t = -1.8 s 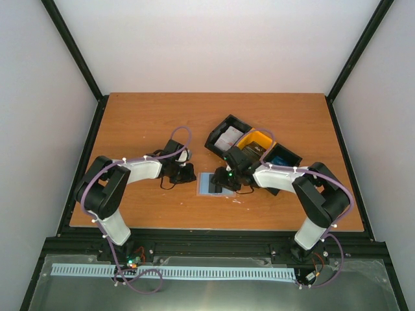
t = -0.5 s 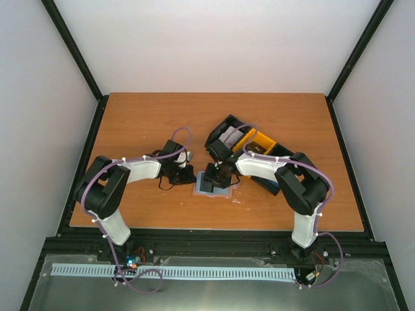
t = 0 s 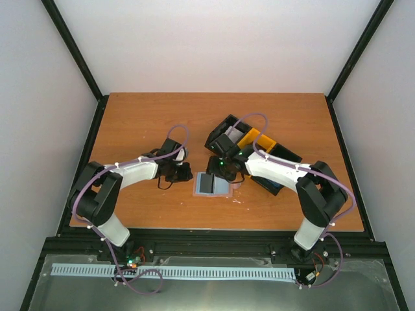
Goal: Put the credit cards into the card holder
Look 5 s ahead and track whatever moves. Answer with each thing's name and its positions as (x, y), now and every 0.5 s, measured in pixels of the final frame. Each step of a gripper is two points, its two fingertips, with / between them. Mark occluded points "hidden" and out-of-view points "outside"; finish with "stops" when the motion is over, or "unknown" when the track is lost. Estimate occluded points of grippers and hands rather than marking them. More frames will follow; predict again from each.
robot's left gripper: (189, 177)/(192, 177) (185, 162)/(197, 161) (182, 152)/(199, 153) (180, 153)/(198, 154) (178, 153)/(197, 154) stops
robot's right gripper: (207, 170)/(220, 175) (252, 141)/(266, 142) (270, 158)/(280, 155) (274, 166)/(283, 163) (275, 167)/(285, 164) (277, 167)/(286, 165) (279, 165)/(287, 163) (280, 165)/(289, 162) stops

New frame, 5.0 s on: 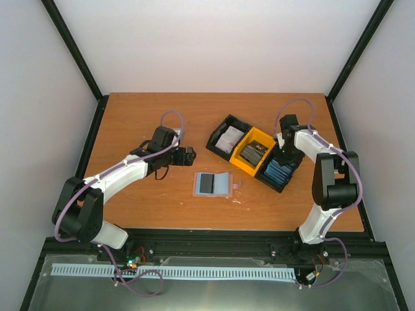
blue credit card: (284, 163) (285, 162) (287, 160) (288, 158) (288, 157) (288, 155) (288, 154) (288, 154) (288, 154) (288, 150) (277, 145)
black and yellow three-bin card tray: (254, 153) (255, 152) (257, 151) (258, 149) (259, 148) stops
robot's left gripper: (176, 154)/(195, 155) (176, 154)/(195, 155) (176, 155)/(195, 156) (175, 155)/(194, 156) (175, 155)/(194, 156) (175, 155)/(194, 156) (175, 155)/(194, 156) (175, 155)/(194, 156) (175, 155)/(194, 156) (175, 155)/(194, 157) (183, 142)/(202, 145)
robot's right gripper: (282, 164)/(291, 161) (286, 158)/(292, 156) (291, 157)/(294, 156) (293, 152)/(297, 150) (291, 154)/(293, 152) (293, 150)/(295, 149) (293, 145)/(297, 142) (290, 148)/(297, 143) (294, 146)/(294, 146) (299, 139)/(299, 139) (267, 131)/(267, 131)

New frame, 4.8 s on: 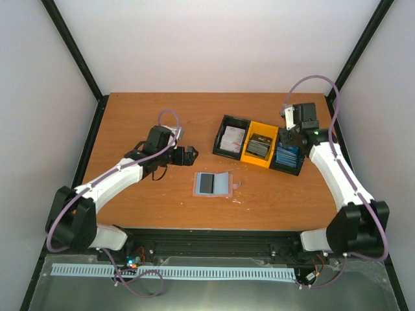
blue credit card: (287, 148) (261, 142) (235, 136) (212, 138) (198, 159) (207, 177) (207, 183) (207, 183) (208, 184) (211, 184) (212, 185)
robot's left gripper: (177, 151)/(197, 153) (199, 122)/(213, 128) (213, 128)/(215, 130) (209, 135)/(209, 135) (197, 161)/(197, 161) (207, 178)/(207, 178) (208, 183)/(208, 183) (209, 185)/(209, 185) (210, 185)/(210, 185) (213, 186)/(213, 186) (213, 184)/(218, 182)
robot's right gripper: (289, 133)/(289, 133) (234, 127)/(234, 127) (223, 138)/(223, 137) (222, 140)/(226, 140) (215, 166)/(227, 168) (227, 183)/(236, 182) (229, 189)/(234, 189) stops

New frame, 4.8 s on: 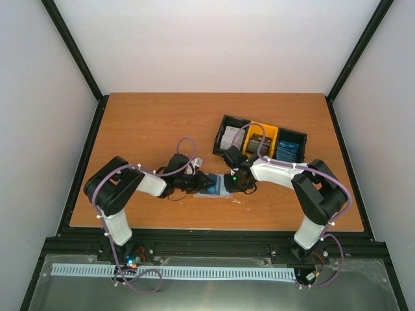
pink card holder with clear sleeves: (213, 185) (210, 185) (208, 186) (204, 187) (201, 188) (199, 189) stops
black credit card: (207, 183) (204, 184) (202, 185) (196, 187) (193, 188) (191, 189) stops
blue credit card: (213, 185) (210, 185) (208, 185) (203, 186) (200, 187) (198, 187) (197, 188) (197, 187) (202, 187) stops
robot's left gripper: (213, 185)/(215, 184) (212, 184)/(220, 180) (207, 186)/(220, 180) (200, 189)/(216, 181) (198, 190)/(217, 181) (193, 192)/(214, 183) (189, 194)/(209, 185) (192, 193)/(207, 186) (195, 192)/(210, 185) stops
robot's right gripper: (229, 189)/(233, 189) (227, 189)/(231, 189) (225, 189)/(228, 189) (224, 189)/(228, 189) (223, 190)/(227, 189) (225, 191)/(229, 191) (221, 192)/(227, 192) (215, 188)/(222, 187) stops

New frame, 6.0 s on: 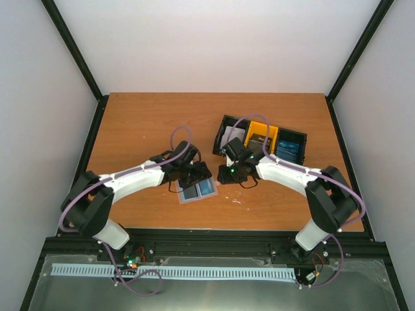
black credit card: (189, 189) (189, 189) (189, 189) (189, 189) (189, 189) (190, 189) (193, 188) (198, 187) (203, 186) stops
robot's left gripper: (197, 182)/(211, 175) (175, 191)/(187, 183) (180, 191)/(188, 184) (182, 192)/(190, 185) (181, 192)/(189, 185) (183, 192)/(190, 187) (184, 190)/(190, 185) (189, 188)/(195, 184) (201, 179)/(208, 174) (197, 172)/(207, 165) (179, 172)/(194, 163)
robot's right gripper: (218, 180)/(225, 179) (197, 178)/(204, 175) (196, 190)/(199, 188) (197, 191)/(199, 190) (196, 190)/(198, 190) (196, 191)/(198, 190) (196, 190)/(198, 190) (203, 181)/(205, 180) (226, 161)/(231, 160) (246, 130)/(254, 129) (277, 119)/(287, 121)

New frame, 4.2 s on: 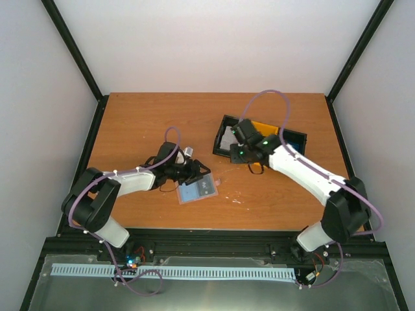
robot's left gripper: (203, 176)/(210, 171) (187, 169)/(201, 161) (176, 170)/(192, 162) (176, 154)/(189, 150) (175, 152)/(188, 149) (173, 153)/(186, 150) stops
robot's right gripper: (234, 154)/(240, 154) (265, 120)/(275, 120) (261, 122)/(271, 123) (228, 126)/(232, 124) (224, 145)/(229, 142) (226, 144)/(230, 142) (226, 145)/(230, 143) (227, 147)/(230, 145) (226, 150)/(229, 148) (224, 152)/(226, 151) (225, 158)/(228, 156)

